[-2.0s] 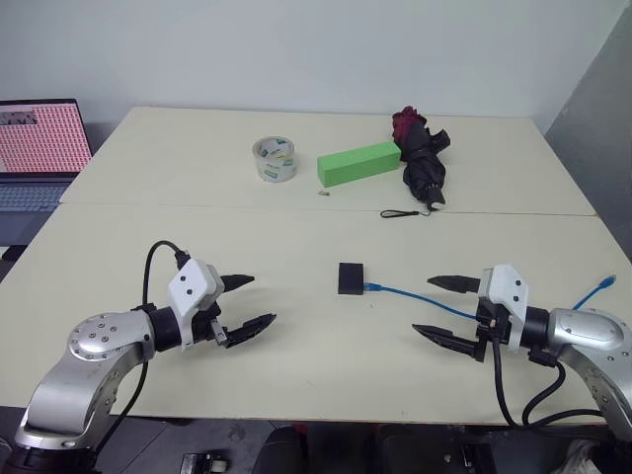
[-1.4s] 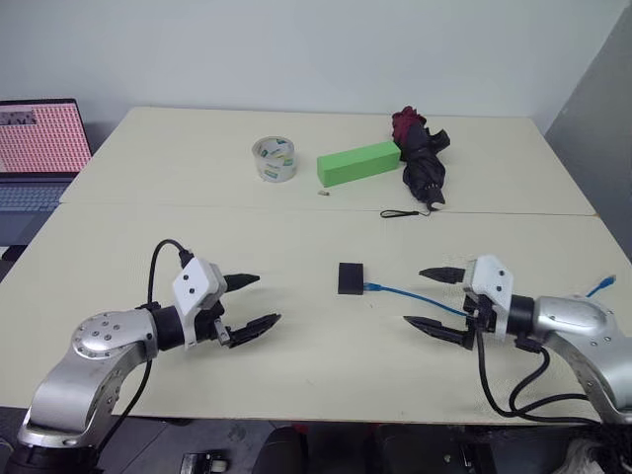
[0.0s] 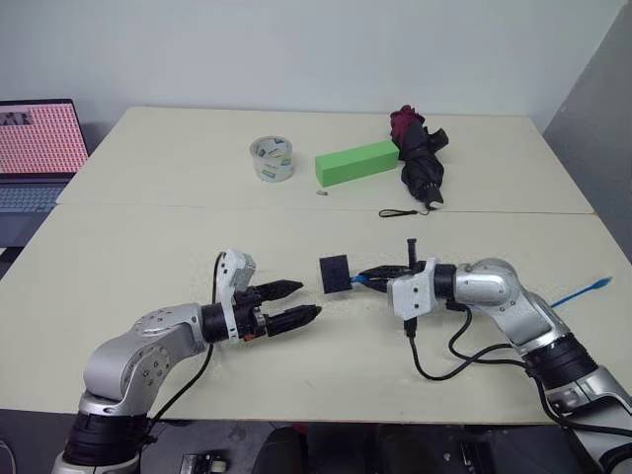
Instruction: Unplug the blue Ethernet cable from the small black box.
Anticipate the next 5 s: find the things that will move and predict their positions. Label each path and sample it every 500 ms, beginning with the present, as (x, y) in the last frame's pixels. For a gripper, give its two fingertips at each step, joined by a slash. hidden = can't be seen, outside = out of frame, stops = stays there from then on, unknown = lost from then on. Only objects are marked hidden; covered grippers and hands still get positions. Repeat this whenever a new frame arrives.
small black box: (335, 274) (326, 277) (317, 280) (316, 285) (320, 293) (321, 299) (323, 303) (322, 306) (324, 308) (324, 311) (325, 317)
blue Ethernet cable: (484, 305) (475, 302) (467, 299) (464, 299) (467, 305) (470, 310) (472, 313) (472, 315) (471, 316) stops
left gripper: (303, 284)/(322, 308) (307, 283)/(320, 300) (312, 281)/(317, 292) (316, 283)/(318, 291) (319, 293)/(320, 301) (321, 299)/(322, 307) (323, 302)/(323, 310) (322, 305)/(322, 313) (323, 306)/(323, 314) (323, 310)/(323, 318) (324, 316)/(324, 325)
right gripper: (358, 274)/(359, 281) (350, 274)/(351, 283) (342, 274)/(343, 284) (341, 271)/(343, 292) (350, 277)/(349, 309) (341, 294)/(340, 316) (342, 302)/(341, 313) (345, 300)/(344, 314) (345, 304)/(343, 328) (345, 310)/(343, 332) (348, 318)/(345, 333)

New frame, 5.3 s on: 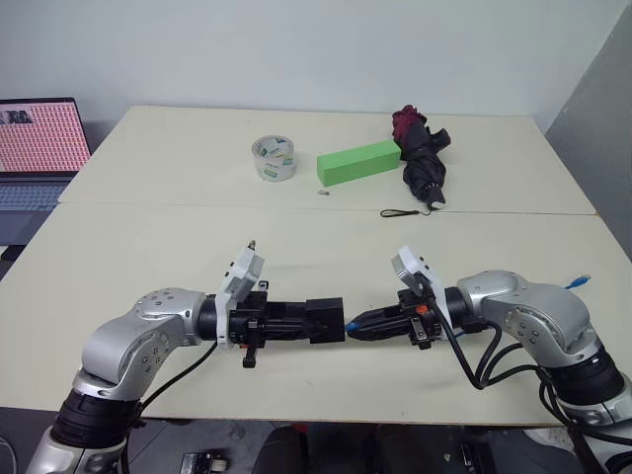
small black box: (325, 320) (324, 319) (323, 315) (321, 311) (318, 312) (314, 314) (307, 301) (292, 265) (279, 249) (267, 247) (258, 245)
blue Ethernet cable: (473, 322) (472, 320) (470, 317) (469, 315) (473, 318) (477, 321) (484, 319) (491, 308) (494, 303) stops
left gripper: (325, 320)/(325, 329) (325, 319)/(325, 327) (323, 316)/(324, 323) (322, 312)/(323, 320) (319, 313)/(320, 321) (316, 314)/(316, 322) (308, 299)/(310, 307) (292, 263)/(297, 270) (266, 252)/(279, 260) (233, 259)/(259, 267) (203, 267)/(239, 277)
right gripper: (350, 322)/(347, 334) (350, 319)/(347, 333) (347, 313)/(345, 330) (345, 308)/(343, 327) (349, 311)/(348, 326) (355, 314)/(354, 325) (372, 294)/(366, 307) (400, 241)/(382, 263) (400, 228)/(376, 255) (380, 241)/(356, 270) (371, 247)/(347, 276)

